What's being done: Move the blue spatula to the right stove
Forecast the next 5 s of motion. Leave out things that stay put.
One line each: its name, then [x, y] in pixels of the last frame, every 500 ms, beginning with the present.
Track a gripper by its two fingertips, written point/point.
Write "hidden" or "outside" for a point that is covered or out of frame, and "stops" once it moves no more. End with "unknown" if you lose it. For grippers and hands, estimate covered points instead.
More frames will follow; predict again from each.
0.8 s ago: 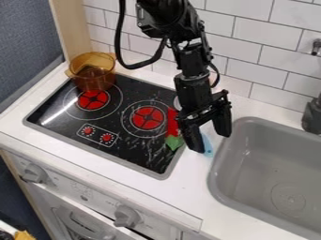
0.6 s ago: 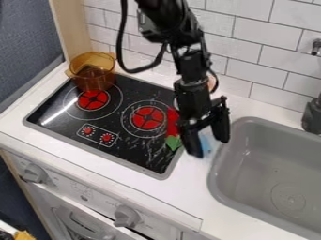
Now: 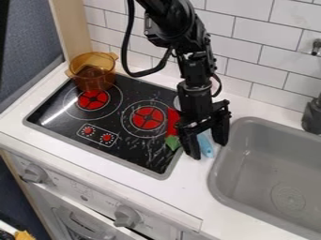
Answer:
blue-handled spatula spoon: [195, 127] [196, 128] [192, 130] [201, 133] [199, 142] [186, 162] [204, 169] [215, 153] [215, 130] [214, 130] [222, 147]
black robot gripper: [196, 158]/[222, 144] [205, 153]/[220, 146] [206, 156]/[217, 149] [218, 157]/[232, 149] [219, 165]/[234, 155] [206, 185]/[222, 175] [225, 190]/[240, 182] [237, 171]/[250, 163] [237, 145]/[250, 135] [236, 144]/[248, 135] [244, 163]/[256, 154]

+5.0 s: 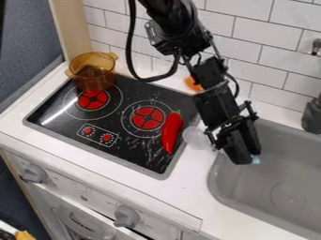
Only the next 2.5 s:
blue-handled spatula spoon: [222, 147] [214, 147] [194, 138] [174, 132] [166, 114] [162, 105]
red chili pepper: [172, 132] [169, 130] [154, 122] [142, 114] [139, 110] [138, 109]
black robot gripper: [244, 163]/[256, 154] [237, 162]/[248, 153] [216, 154]/[227, 146] [196, 147]/[206, 139] [188, 127]/[198, 120] [183, 118]/[193, 111]

